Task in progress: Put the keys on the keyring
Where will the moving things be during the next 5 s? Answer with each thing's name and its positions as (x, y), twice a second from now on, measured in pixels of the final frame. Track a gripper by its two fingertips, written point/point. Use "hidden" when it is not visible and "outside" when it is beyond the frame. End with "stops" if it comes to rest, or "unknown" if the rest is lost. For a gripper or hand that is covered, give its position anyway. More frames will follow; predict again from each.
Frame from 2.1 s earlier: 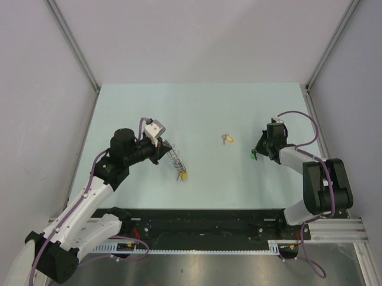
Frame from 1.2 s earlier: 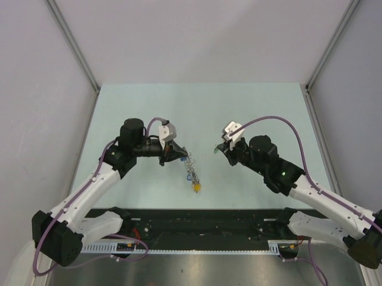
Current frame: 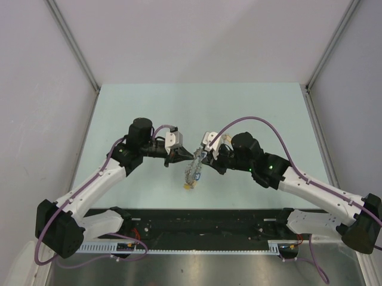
large metal keyring with tagged keys: (194, 167) (196, 170) (198, 172) (198, 172) (199, 173) (199, 172) (199, 172) (199, 173) (200, 175) stops
robot's left gripper: (194, 158)/(194, 158) (196, 159)/(196, 159) (197, 162)/(197, 162) (198, 162)/(198, 162) (199, 163)/(199, 163) (199, 163)/(199, 163) (199, 163)/(199, 163) (199, 163)/(199, 163) (199, 168)/(199, 168) stops

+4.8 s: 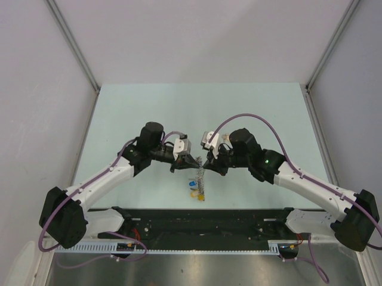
large metal keyring with tagged keys: (200, 176) (200, 176) (199, 175) (174, 168) (161, 163) stops
key with green tag: (203, 168) (205, 169) (205, 169) (214, 169) (210, 169) (198, 167) (201, 163) (200, 162) (195, 159) stops
robot's left gripper: (200, 167)/(200, 167) (199, 166)/(199, 166) (199, 165)/(199, 165) (174, 153)/(174, 153) (157, 151)/(157, 151) stops
robot's right gripper: (203, 166)/(203, 166) (206, 165)/(206, 165) (206, 164)/(206, 164) (220, 163)/(220, 163) (206, 165)/(206, 165) (196, 164)/(196, 164) (199, 160)/(199, 160) (199, 157)/(199, 157) (195, 160)/(195, 160) stops

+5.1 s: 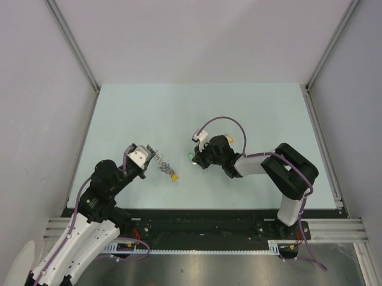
large metal keyring with tagged keys: (161, 161) (163, 162) (163, 163) (162, 163) (160, 164) (161, 165) (162, 165) (170, 168) (181, 172) (190, 177) (194, 179)
key with green tag: (192, 158) (191, 157) (190, 157) (191, 157) (191, 158) (193, 158) (194, 159) (195, 160) (199, 166) (200, 172) (199, 175)
robot's left gripper: (155, 152)/(155, 152) (155, 152)/(155, 152) (155, 152)/(155, 152) (155, 152)/(155, 152) (155, 152)/(155, 152) (155, 152)/(155, 152) (156, 152)/(156, 152) (167, 158)/(167, 158) (185, 159)/(185, 159) (192, 167)/(192, 167) (194, 170)/(194, 170)
robot's right gripper: (193, 159)/(193, 159) (193, 160)/(194, 159) (189, 158)/(194, 154) (193, 162)/(197, 158) (193, 160)/(196, 158) (193, 160)/(195, 158) (194, 159)/(194, 159) (195, 153)/(195, 153) (204, 158)/(204, 158) (201, 169)/(201, 169) (200, 172)/(200, 172)

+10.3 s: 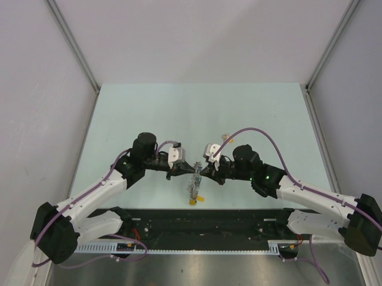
large metal keyring with tagged keys: (195, 181) (195, 184) (195, 184) (195, 185) (196, 186) (196, 187) (195, 186) (194, 184) (193, 183) (192, 184) (192, 190)
robot's left gripper: (195, 172)/(195, 172) (196, 173)/(196, 173) (196, 175)/(196, 175) (196, 176)/(196, 176) (196, 178)/(196, 178) (197, 179)/(197, 179) (197, 176)/(197, 176) (194, 172)/(194, 172) (192, 171)/(192, 171) (190, 170)/(190, 170) (185, 165)/(187, 169)
robot's right gripper: (200, 173)/(200, 173) (200, 174)/(200, 174) (200, 175)/(200, 175) (200, 176)/(200, 176) (200, 177)/(200, 177) (198, 178)/(198, 178) (198, 178)/(198, 178) (198, 173)/(198, 173) (196, 174)/(196, 174) (192, 175)/(192, 175) (193, 179)/(193, 179)

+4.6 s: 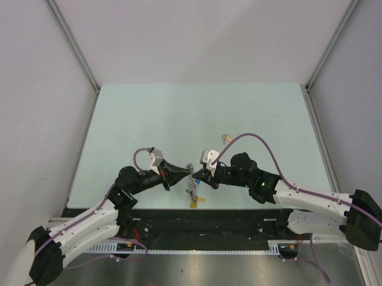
large metal keyring with tagged keys: (192, 184) (192, 191) (192, 190) (192, 189) (192, 189) (193, 189) (193, 187) (192, 186) (194, 192) (195, 193) (197, 194)
robot's left gripper: (190, 170)/(190, 170) (184, 163)/(187, 168) (187, 161)/(190, 174) (191, 173)/(191, 181) (195, 179)/(195, 182) (194, 180)/(194, 180) (193, 177)/(193, 177) (192, 173)/(192, 173) (184, 164)/(188, 170) (190, 163)/(192, 174) (191, 178)/(191, 184)

